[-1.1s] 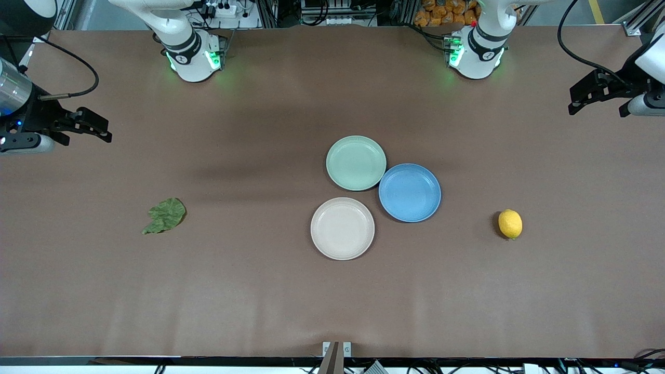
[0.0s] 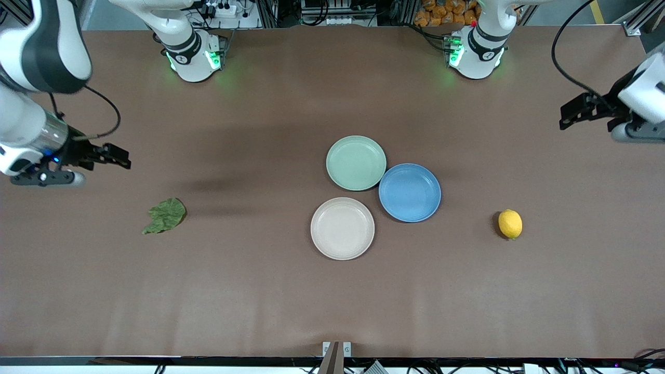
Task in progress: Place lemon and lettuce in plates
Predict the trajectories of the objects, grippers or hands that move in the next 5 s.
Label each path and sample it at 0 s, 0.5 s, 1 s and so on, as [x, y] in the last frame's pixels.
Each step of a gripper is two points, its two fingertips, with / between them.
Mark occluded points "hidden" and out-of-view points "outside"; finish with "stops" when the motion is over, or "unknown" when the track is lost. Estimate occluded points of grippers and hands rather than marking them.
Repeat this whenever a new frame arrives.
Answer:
green lettuce leaf: [165, 216] [165, 216] [165, 216] [165, 217] [167, 217] [165, 203] [203, 177] [275, 149] [325, 140] [350, 145] [351, 160]
yellow lemon: [510, 223] [510, 223] [510, 223] [510, 223] [510, 225] [511, 227] [514, 235] [504, 249] [494, 252] [477, 251] [452, 247]
robot's left gripper: [562, 127]/[606, 128] [540, 165]/[577, 165] [517, 185]/[550, 185] [501, 206]/[530, 207] [496, 214]/[525, 215] [500, 223]/[523, 224] [507, 235]/[527, 236] [494, 248]/[515, 247] [479, 250]/[499, 247] [467, 250]/[487, 246] [443, 247]/[462, 241]
robot's right gripper: [94, 167]/[128, 165] [124, 199]/[154, 198] [139, 215]/[165, 216] [152, 222]/[168, 222] [163, 223]/[164, 223] [157, 208]/[158, 208] [202, 183]/[202, 183] [270, 155]/[271, 156] [329, 140]/[330, 141] [351, 146]/[354, 148] [348, 156]/[363, 166]

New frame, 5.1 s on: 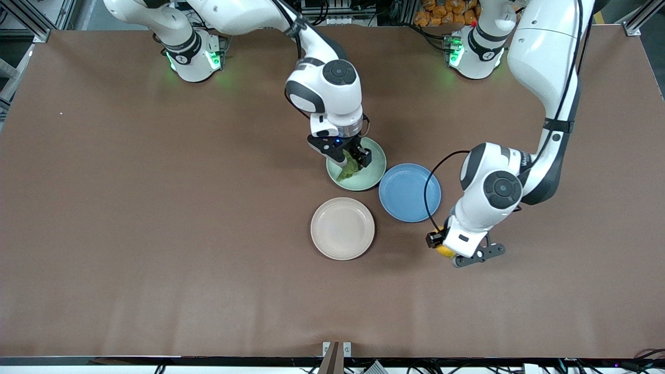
yellow lemon: [445, 246] [427, 239] [394, 232] [364, 232] [345, 237] [335, 242] stops
robot's left gripper: [434, 245]/[454, 239] [416, 239]/[435, 232] [390, 231]/[408, 224] [349, 232]/[366, 225] [334, 227]/[359, 218] [384, 253]/[409, 239] [453, 255]/[480, 240] [501, 209]/[531, 199] [532, 177]/[567, 169] [561, 128]/[605, 127] [557, 113]/[602, 114]
robot's right gripper: [342, 155]/[360, 168] [287, 126]/[318, 139] [187, 129]/[224, 137] [50, 124]/[91, 124] [10, 123]/[53, 122] [28, 130]/[70, 128] [26, 133]/[71, 130] [51, 135]/[95, 131] [42, 139]/[85, 136] stops

